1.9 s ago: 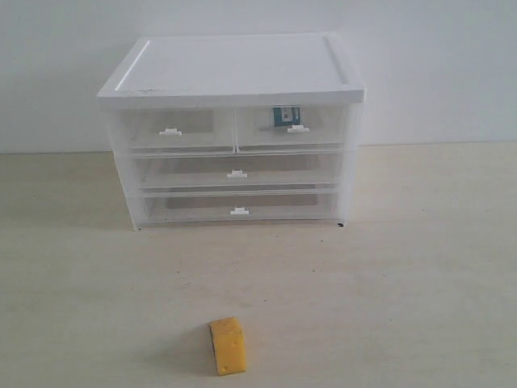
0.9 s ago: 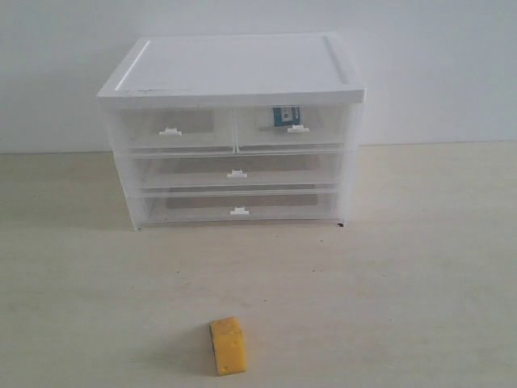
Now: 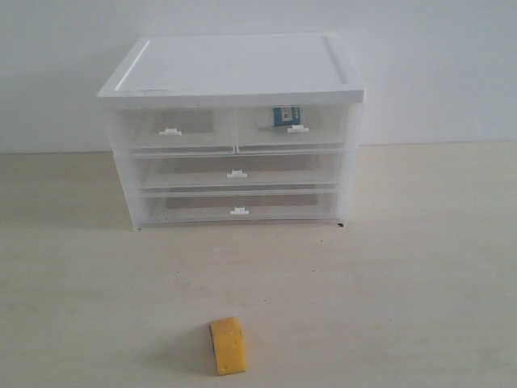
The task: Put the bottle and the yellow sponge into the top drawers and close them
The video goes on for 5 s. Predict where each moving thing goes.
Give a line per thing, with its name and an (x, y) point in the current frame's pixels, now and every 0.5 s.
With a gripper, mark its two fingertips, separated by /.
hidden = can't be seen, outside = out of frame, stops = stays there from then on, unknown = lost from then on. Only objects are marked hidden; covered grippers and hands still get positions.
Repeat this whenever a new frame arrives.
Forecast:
robot's left gripper: outside outside outside outside (27, 110)/(31, 111) (115, 145)/(118, 146) (137, 145)/(140, 145) (151, 144)/(162, 145) (148, 136)/(190, 141) (142, 126)/(196, 133) (135, 153)/(186, 152)

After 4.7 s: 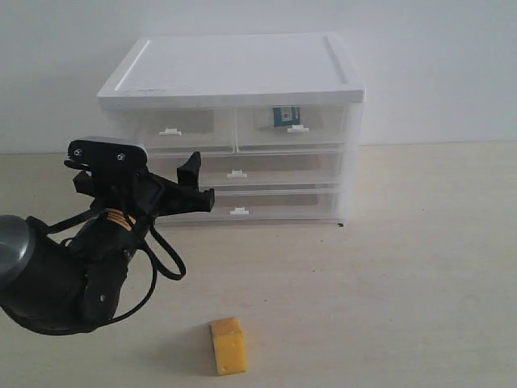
small clear plastic drawer: (176, 128) (176, 128) (176, 128) (176, 128) (176, 128) (176, 128) (165, 142) (164, 155) stops
robot's left gripper: (146, 149)/(198, 156) (140, 142)/(191, 141) (142, 124)/(193, 124) (144, 135)/(195, 137) (142, 126)/(190, 127) (156, 125)/(179, 127) (147, 149)/(172, 151) (150, 172)/(177, 174) (110, 181)/(179, 187) (166, 237)/(191, 252) (246, 278)/(249, 281)

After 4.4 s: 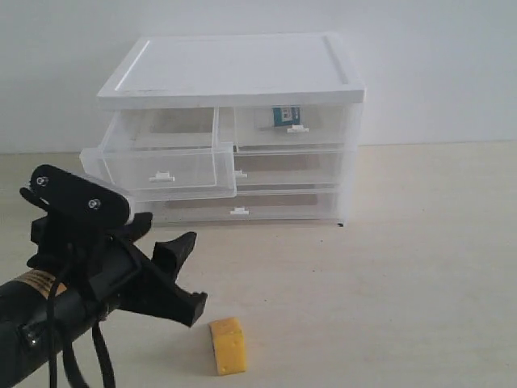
yellow sponge: (228, 346) (228, 346) (228, 346) (228, 346) (228, 346) (228, 346) (228, 346) (227, 347) (236, 329) (253, 297) (249, 251)
robot's left gripper: (148, 220)/(192, 241) (236, 281)/(239, 284) (301, 356)/(304, 360) (198, 331)/(225, 345) (175, 308)/(245, 329) (188, 324)/(257, 327) (186, 313)/(254, 312) (208, 332)/(263, 332) (230, 313)/(261, 318) (268, 272)/(296, 294) (269, 233)/(287, 264)

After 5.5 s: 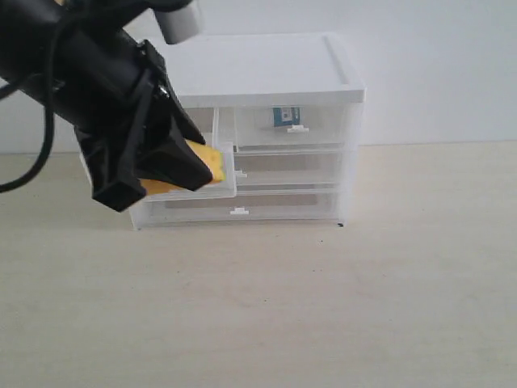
yellow sponge: (179, 167) (124, 105) (145, 119) (159, 137) (166, 153) (166, 153) (166, 153) (166, 152) (170, 138) (175, 126) (175, 125)
small clear plastic drawer: (164, 157) (164, 157) (164, 157) (164, 157) (164, 157) (164, 157) (164, 157) (164, 156) (171, 142) (176, 130) (176, 129)
robot's left gripper: (199, 149)/(205, 181) (143, 90)/(142, 119) (173, 103)/(172, 127) (170, 109)/(169, 132) (170, 96)/(171, 132) (137, 71)/(139, 75) (153, 165)/(154, 167) (155, 177)/(155, 180) (163, 129)/(163, 132) (170, 106)/(171, 109) (159, 119)/(160, 122)

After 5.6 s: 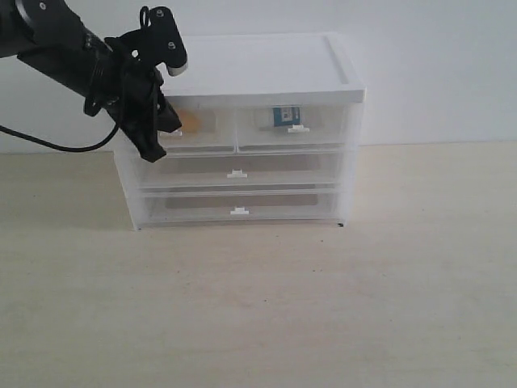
robot's left gripper: (173, 120)/(174, 122) (96, 120)/(98, 122) outside outside outside outside outside outside outside outside outside

